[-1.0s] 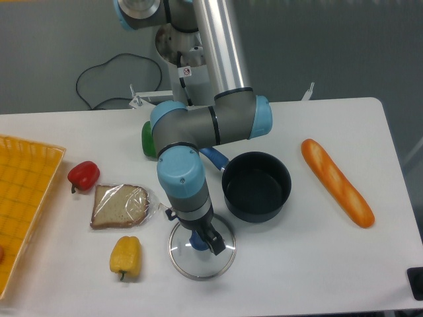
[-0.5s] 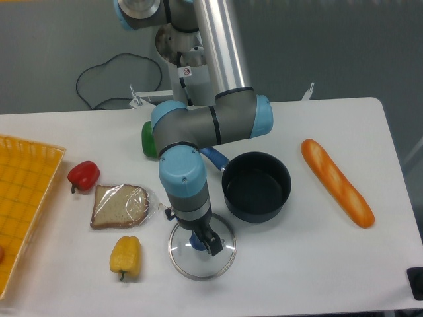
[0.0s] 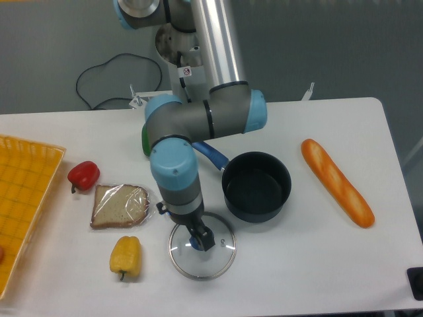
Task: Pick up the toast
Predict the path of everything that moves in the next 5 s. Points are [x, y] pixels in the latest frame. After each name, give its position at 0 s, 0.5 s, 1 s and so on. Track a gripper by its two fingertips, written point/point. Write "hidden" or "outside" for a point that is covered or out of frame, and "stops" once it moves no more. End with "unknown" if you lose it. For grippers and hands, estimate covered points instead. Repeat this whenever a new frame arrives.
plastic-wrapped toast slice: [120, 207] [120, 207] [120, 207] [120, 207] [120, 207] [120, 207] [120, 207] [120, 207] [119, 207] [115, 207] [111, 208]
gripper: [204, 245]/[183, 217] [168, 237]/[150, 208] [159, 234]/[149, 202] [171, 228]/[164, 196] [174, 220]/[167, 188] [167, 221]/[161, 189] [165, 220]/[160, 192] [166, 222]/[161, 197] [166, 224]/[162, 200] [166, 216]/[164, 208] [165, 213]/[165, 212]

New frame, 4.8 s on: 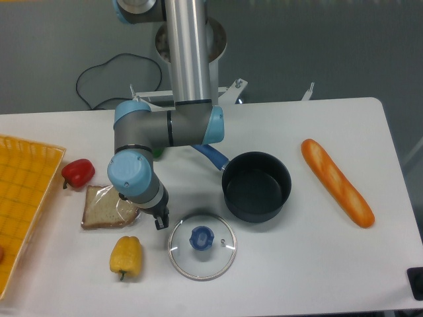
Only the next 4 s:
plastic-wrapped toast slice: [111, 207] [111, 209] [115, 209] [122, 208] [133, 206] [157, 200] [141, 190] [158, 184] [186, 175]
gripper: [165, 213]/[165, 211] [165, 214]/[165, 214] [165, 209]/[165, 208] [159, 197]/[159, 196] [150, 182]/[150, 182] [144, 170]/[144, 170] [141, 161]/[141, 161] [158, 151]/[158, 151] [184, 142]/[184, 142]

